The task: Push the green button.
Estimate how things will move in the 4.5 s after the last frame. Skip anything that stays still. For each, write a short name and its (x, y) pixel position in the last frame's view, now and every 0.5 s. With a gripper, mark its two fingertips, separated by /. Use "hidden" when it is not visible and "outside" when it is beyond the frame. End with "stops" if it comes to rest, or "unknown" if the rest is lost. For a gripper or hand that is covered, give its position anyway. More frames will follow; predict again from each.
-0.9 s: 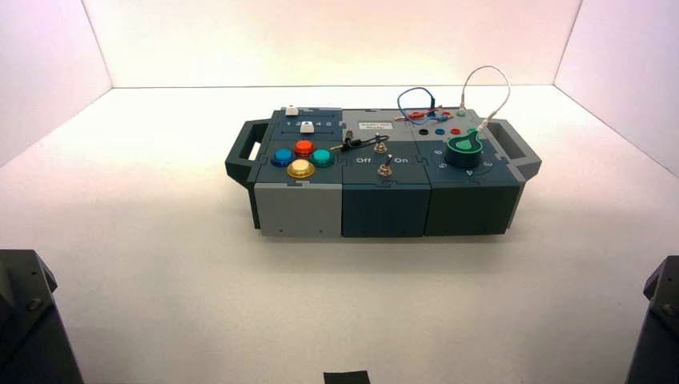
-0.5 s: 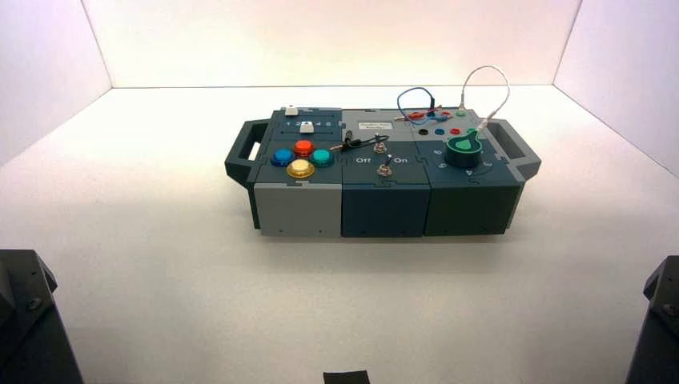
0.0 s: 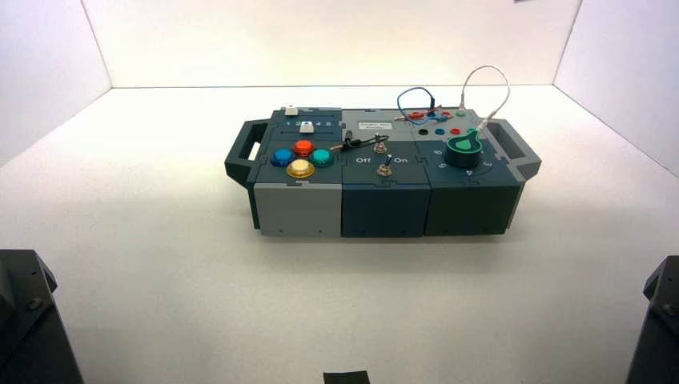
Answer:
right gripper: (515, 2)/(517, 2) (453, 31)/(456, 33) (391, 66)/(394, 68) (329, 101)/(332, 102) (319, 124)/(322, 125) (322, 144)/(325, 145) (321, 153)/(324, 154) (317, 136)/(320, 137) (308, 62)/(311, 63) outside

